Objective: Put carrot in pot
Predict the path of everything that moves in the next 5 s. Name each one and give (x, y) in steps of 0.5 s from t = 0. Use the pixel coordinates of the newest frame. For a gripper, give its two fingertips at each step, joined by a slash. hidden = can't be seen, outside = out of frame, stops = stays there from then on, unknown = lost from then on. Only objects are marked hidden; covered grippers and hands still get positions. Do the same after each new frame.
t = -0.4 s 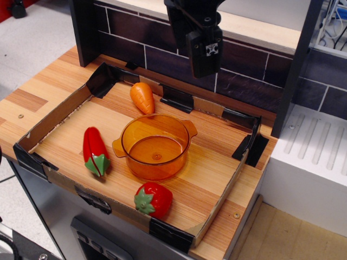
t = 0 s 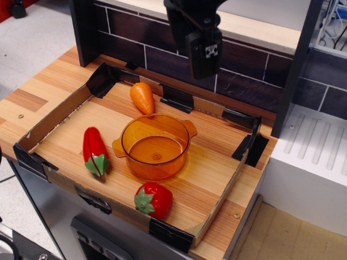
orange toy carrot: (143, 97) (143, 97) (143, 97) (142, 97) (142, 97) (133, 99) (139, 99) (126, 76) (149, 67) (155, 106) (160, 136)
black robot gripper: (185, 56)/(204, 78) (149, 63)/(177, 79) (113, 70)/(151, 81) (100, 85)/(143, 92) (111, 89)/(151, 94) (116, 103)/(152, 108) (125, 104)/(152, 108) (113, 81)/(141, 87) (134, 69)/(165, 76) (142, 108)/(171, 119) (142, 116)/(176, 132)

